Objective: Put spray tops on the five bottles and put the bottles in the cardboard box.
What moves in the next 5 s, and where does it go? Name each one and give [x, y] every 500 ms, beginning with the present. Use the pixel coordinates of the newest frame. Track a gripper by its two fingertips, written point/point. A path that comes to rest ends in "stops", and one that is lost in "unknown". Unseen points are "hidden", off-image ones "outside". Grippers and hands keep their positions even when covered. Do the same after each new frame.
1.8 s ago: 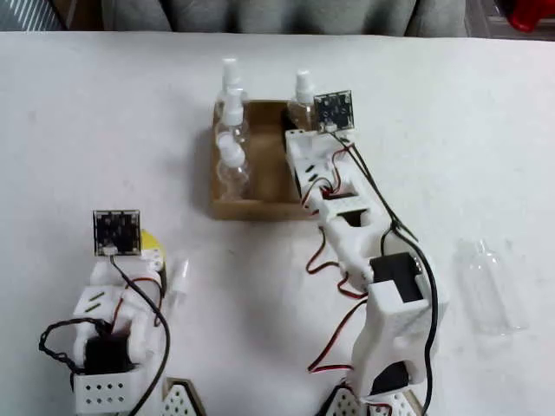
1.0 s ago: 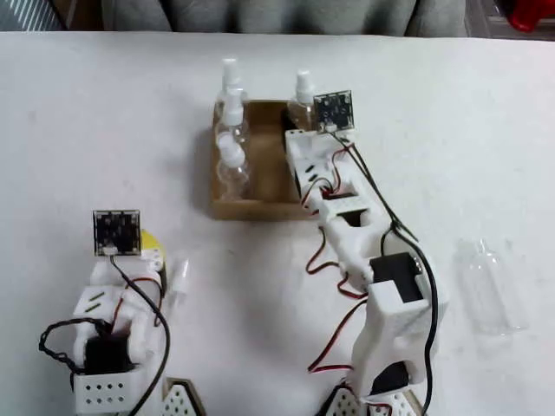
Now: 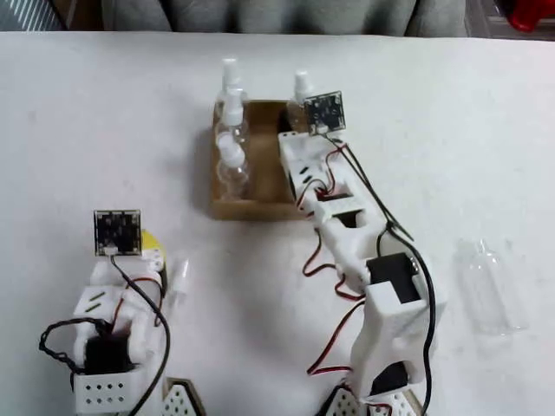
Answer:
right gripper: [282, 109]/[315, 105] [281, 110]/[314, 105] [282, 114]/[328, 107] [283, 117]/[341, 110] [282, 119]/[344, 112] [281, 120]/[346, 114] [285, 128]/[354, 121] [309, 159]/[382, 152] [333, 191]/[411, 183] [384, 226]/[468, 224] [454, 258]/[534, 259]

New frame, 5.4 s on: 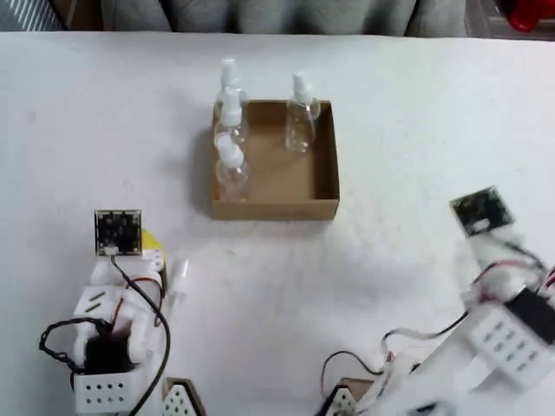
left gripper: [134, 231]/[142, 229] [134, 231]/[142, 229] [134, 231]/[142, 229] [134, 231]/[142, 229] [134, 231]/[142, 229] [134, 231]/[142, 229] [134, 232]/[142, 231] [136, 238]/[143, 237] [145, 262]/[158, 263] [157, 290]/[180, 293] [164, 290]/[194, 294]
right gripper: [480, 270]/[546, 263] [477, 281]/[535, 262] [473, 280]/[528, 261] [473, 282]/[520, 265] [473, 285]/[512, 271] [479, 280]/[515, 269] [496, 269]/[531, 258] [527, 268]/[553, 261] [531, 273]/[553, 267] [534, 278]/[553, 272] [532, 280]/[553, 274]

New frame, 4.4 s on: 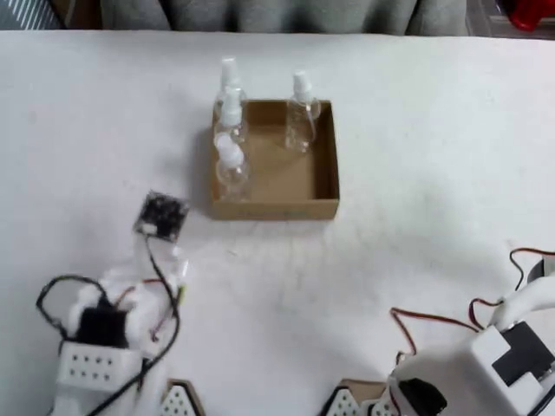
clear plastic bottle: hidden hidden hidden hidden hidden hidden [389, 250] [314, 236] [300, 241] [290, 247] [283, 251]
white spray top with tube: [177, 290] hidden hidden hidden hidden [120, 223] [71, 181] [27, 131] [83, 127] [150, 123] [202, 123]
left gripper: [156, 289]/[178, 293] [163, 290]/[191, 294] [170, 290]/[205, 296] [167, 276]/[192, 279] [164, 261]/[179, 262] [124, 214]/[140, 209] [52, 169]/[81, 157] [2, 123]/[28, 98] [56, 109]/[82, 87] [121, 98]/[150, 83] [171, 93]/[204, 84]
right gripper: [534, 278]/[553, 272] [532, 279]/[553, 273] [531, 281]/[553, 275] [513, 279]/[544, 274] [495, 278]/[534, 274] [433, 264]/[477, 258] [355, 239]/[402, 222] [284, 234]/[327, 204] [272, 240]/[311, 209] [265, 249]/[300, 217] [258, 256]/[292, 224]

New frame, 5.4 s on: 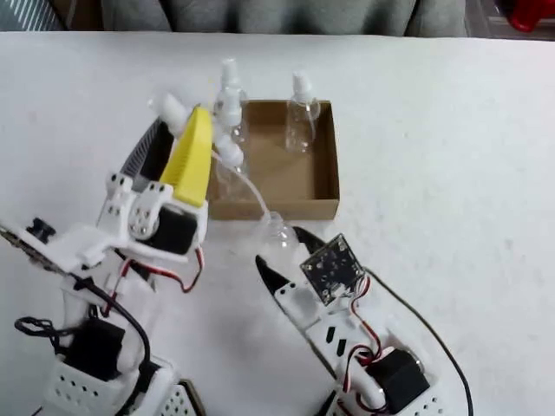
clear plastic bottle: [283, 250] [281, 250] [280, 251] [280, 252] [280, 252] [280, 254] [279, 255] [279, 255] [267, 267] stops
white spray top with tube: [199, 139] [190, 139] [209, 144] [209, 144] [200, 146] [189, 151] [192, 158] [181, 169] [177, 170] [181, 166] [203, 179]
left gripper: [166, 114]/[199, 106] [152, 115]/[188, 107] [181, 115]/[215, 108] [181, 115]/[215, 108] [168, 120]/[203, 112] [154, 128]/[190, 119] [159, 134]/[194, 127] [150, 147]/[184, 138] [147, 149]/[177, 137] [154, 144]/[182, 133] [178, 155]/[204, 148]
right gripper: [257, 255]/[293, 226] [255, 257]/[291, 227] [256, 257]/[291, 229] [255, 258]/[291, 229] [255, 258]/[290, 230] [255, 260]/[290, 231] [256, 262]/[290, 232] [256, 262]/[290, 232] [244, 274]/[277, 243] [241, 278]/[273, 245] [241, 278]/[273, 245]

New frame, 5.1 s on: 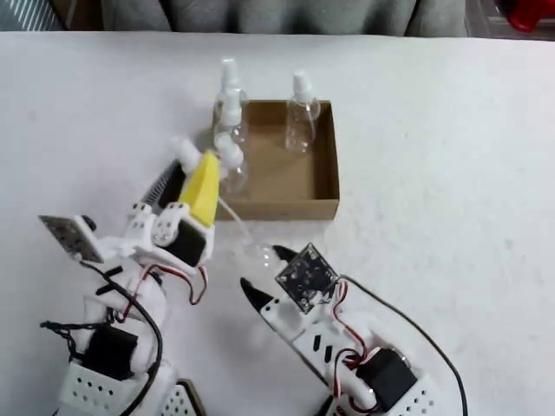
clear plastic bottle: [265, 270] [265, 270] [267, 267] [268, 267] [275, 262] [287, 248] [303, 226] [310, 200] [289, 185] [269, 171] [265, 168]
white spray top with tube: [208, 183] [233, 200] [249, 214] [251, 218] [264, 228] [282, 209] [301, 191] [318, 166] [293, 143] [268, 119] [266, 116]
left gripper: [184, 158]/[210, 152] [217, 182]/[243, 178] [238, 196]/[262, 196] [239, 197]/[269, 199] [244, 200]/[294, 211] [237, 196]/[283, 209] [233, 194]/[270, 204] [234, 195]/[240, 198] [247, 204]/[253, 208] [259, 214]/[266, 218] [267, 217]/[274, 221]
right gripper: [241, 278]/[273, 245] [241, 278]/[273, 245] [245, 276]/[276, 243] [246, 276]/[277, 243] [252, 273]/[285, 240] [263, 253]/[300, 223] [277, 229]/[319, 204] [287, 196]/[334, 180] [264, 178]/[311, 159] [242, 160]/[288, 138] [238, 157]/[287, 135]

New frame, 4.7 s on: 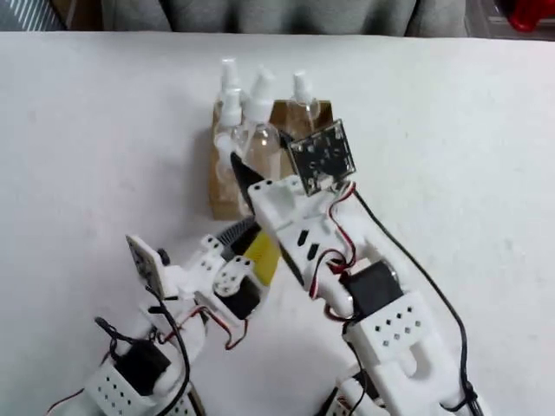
clear plastic bottle: [261, 165] [268, 170] [273, 173] [277, 174] [283, 155] [292, 145] [302, 149] [312, 153] [312, 148] stops
white spray top with tube: [258, 110] [271, 119] [281, 128] [289, 135] [299, 120] [308, 112] [315, 117] [322, 123] [323, 118] [324, 114] [321, 119]
left gripper: [265, 218]/[271, 222] [269, 217]/[276, 221] [272, 217]/[279, 221] [272, 217]/[279, 221] [275, 221]/[281, 225] [256, 230]/[261, 234] [221, 240]/[227, 243] [186, 250]/[193, 252] stops
right gripper: [232, 153]/[278, 130] [242, 160]/[292, 139] [248, 164]/[299, 143] [252, 168]/[304, 146] [260, 148]/[314, 129] [271, 137]/[322, 123] [281, 144]/[326, 133] [291, 151]/[330, 143] [291, 142]/[329, 135] [290, 135]/[328, 130] [288, 142]/[326, 136]

